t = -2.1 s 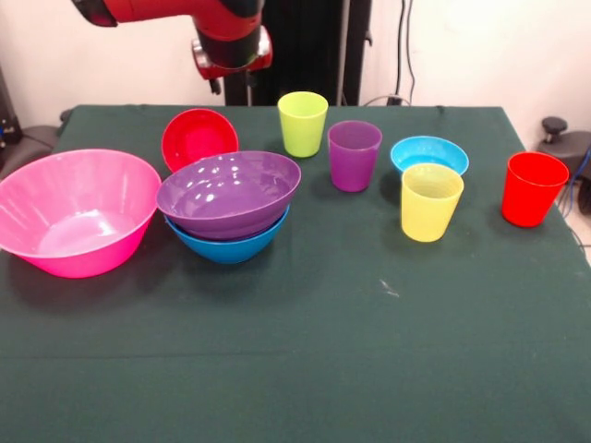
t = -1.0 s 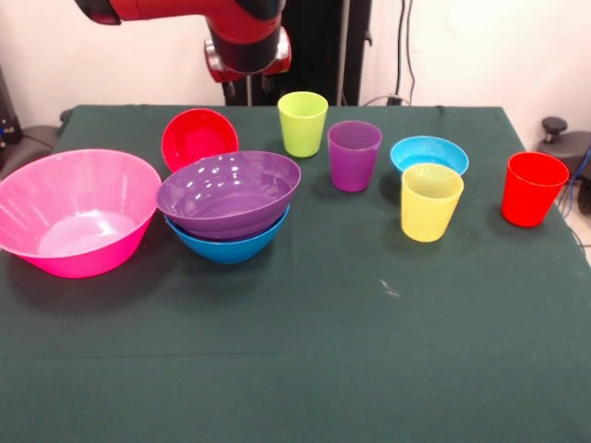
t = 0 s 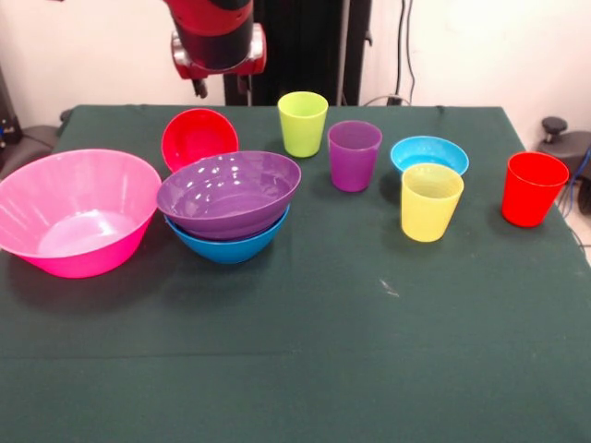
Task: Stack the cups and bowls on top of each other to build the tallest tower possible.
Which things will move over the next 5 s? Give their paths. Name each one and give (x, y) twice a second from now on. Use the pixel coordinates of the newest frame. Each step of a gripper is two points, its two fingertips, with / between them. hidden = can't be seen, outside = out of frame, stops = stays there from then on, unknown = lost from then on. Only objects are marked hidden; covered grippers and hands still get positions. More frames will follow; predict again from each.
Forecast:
small red bowl: (199, 144) (199, 144) (199, 144) (199, 144) (199, 144) (199, 144) (199, 144) (199, 144) (197, 140) (195, 129) (198, 122)
gripper: (243, 92)/(212, 95) (243, 120)/(212, 123) (247, 127)/(217, 131) (249, 124)/(219, 128) (249, 142)/(221, 146) (252, 157)/(224, 161) (251, 148)/(224, 152) (247, 143)/(220, 147) (235, 140)/(209, 144) (235, 131)/(211, 135) (235, 122)/(212, 126)

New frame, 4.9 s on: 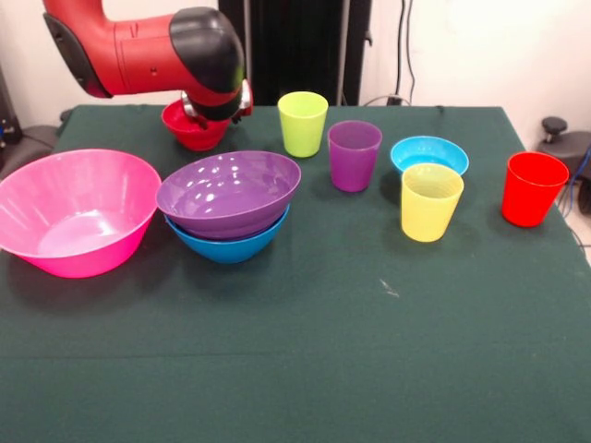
small red bowl: (198, 123) (198, 120) (197, 124) (190, 132) (176, 131) (176, 126) (172, 103) (162, 67) (190, 65) (217, 98) (209, 127)
gripper: (236, 122)/(212, 126) (237, 122)/(213, 126) (238, 127)/(214, 131) (230, 136)/(215, 138) (210, 140)/(208, 141) (209, 140)/(207, 140) (210, 108)/(210, 108) (200, 76)/(200, 76) (229, 72)/(229, 72) (257, 103)/(257, 103) (251, 135)/(251, 135)

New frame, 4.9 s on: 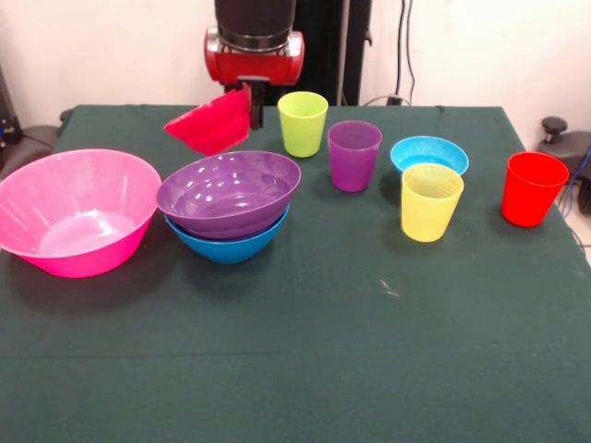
small red bowl: (211, 122) (205, 149) (211, 174) (219, 173) (220, 179) (220, 184) (221, 185) (211, 183) stops
gripper: (252, 131)/(252, 131) (248, 157)/(248, 157) (254, 178)/(254, 178) (261, 178)/(261, 178) (260, 180)/(260, 180) (259, 196)/(259, 196) (258, 199)/(255, 199) (263, 207)/(232, 205) (262, 208)/(231, 206) (257, 188)/(226, 186) (257, 153)/(225, 150)

